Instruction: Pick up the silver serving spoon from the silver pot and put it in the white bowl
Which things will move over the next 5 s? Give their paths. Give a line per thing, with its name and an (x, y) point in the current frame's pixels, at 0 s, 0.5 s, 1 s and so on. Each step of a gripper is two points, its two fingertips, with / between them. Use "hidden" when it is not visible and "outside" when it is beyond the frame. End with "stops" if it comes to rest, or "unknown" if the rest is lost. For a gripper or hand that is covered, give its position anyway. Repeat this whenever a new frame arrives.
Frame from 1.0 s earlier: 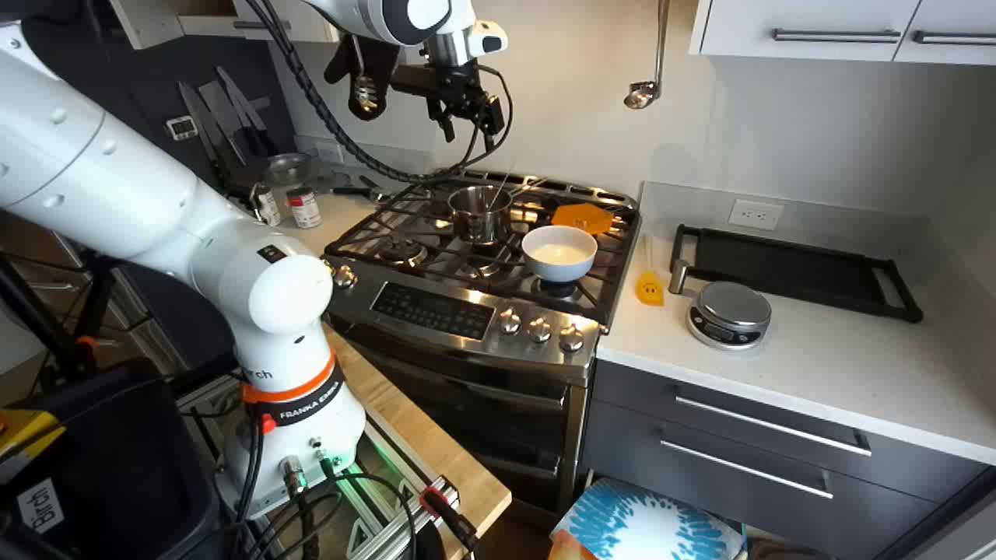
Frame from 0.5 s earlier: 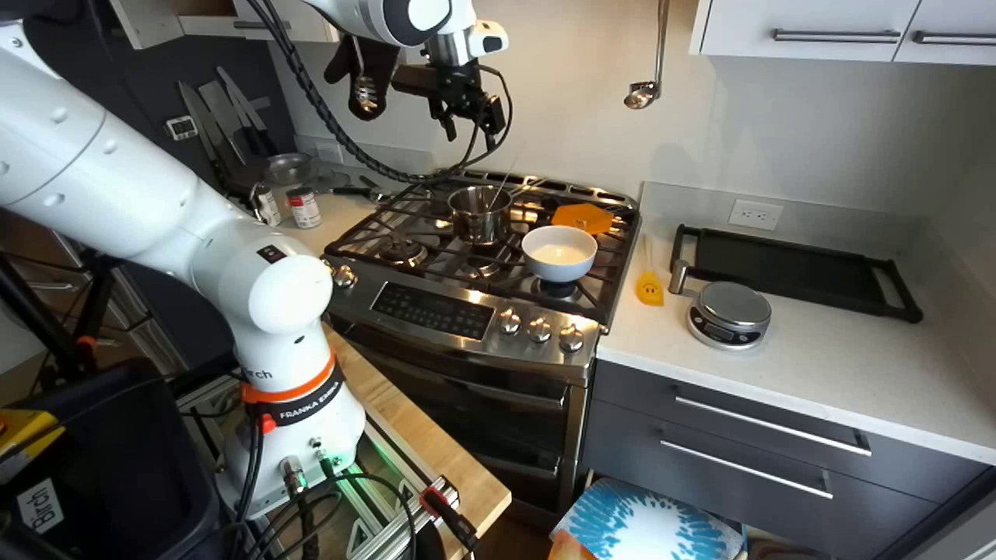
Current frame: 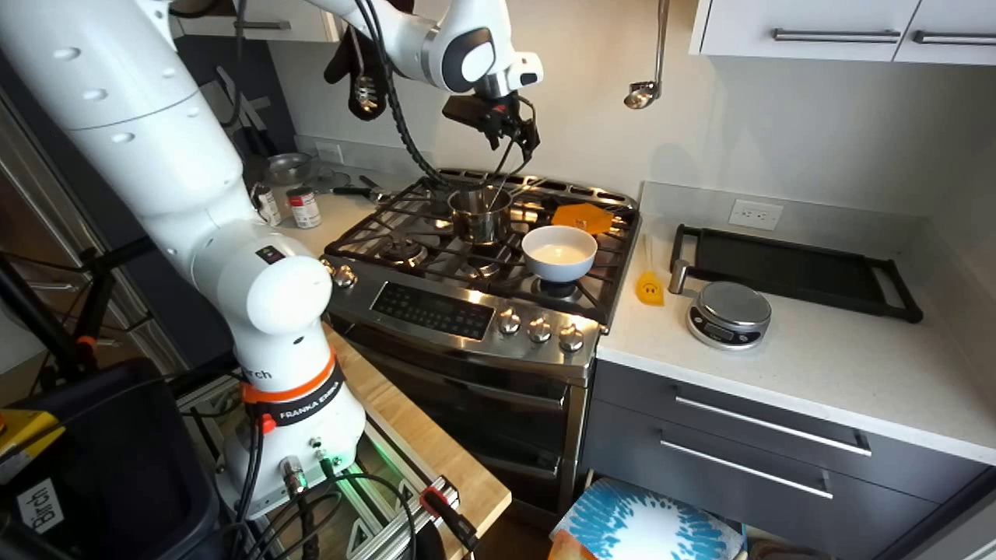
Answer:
silver serving spoon: (495, 198) (495, 198) (495, 198) (495, 198) (503, 184) (518, 160) (533, 135) (547, 152) (560, 174) (564, 183) (568, 192)
gripper: (528, 160)/(497, 149) (531, 178)/(504, 164) (527, 174)/(508, 163) (515, 173)/(511, 171) (513, 163)/(512, 163) (522, 124)/(521, 123) (548, 111)/(547, 110) (569, 125)/(568, 125) (571, 153)/(571, 152) (564, 166)/(564, 165) (574, 170)/(573, 169)

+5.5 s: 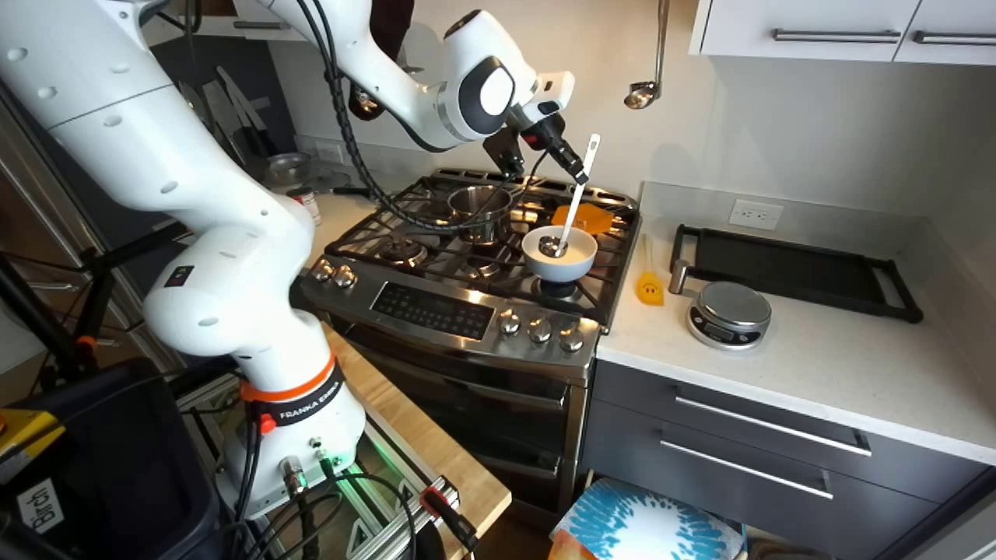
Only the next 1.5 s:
silver serving spoon: (571, 201) (574, 215) (577, 230) (579, 240)
gripper: (584, 182)/(583, 181) (589, 197)/(589, 196) (596, 209)/(587, 199) (593, 206)/(576, 184)

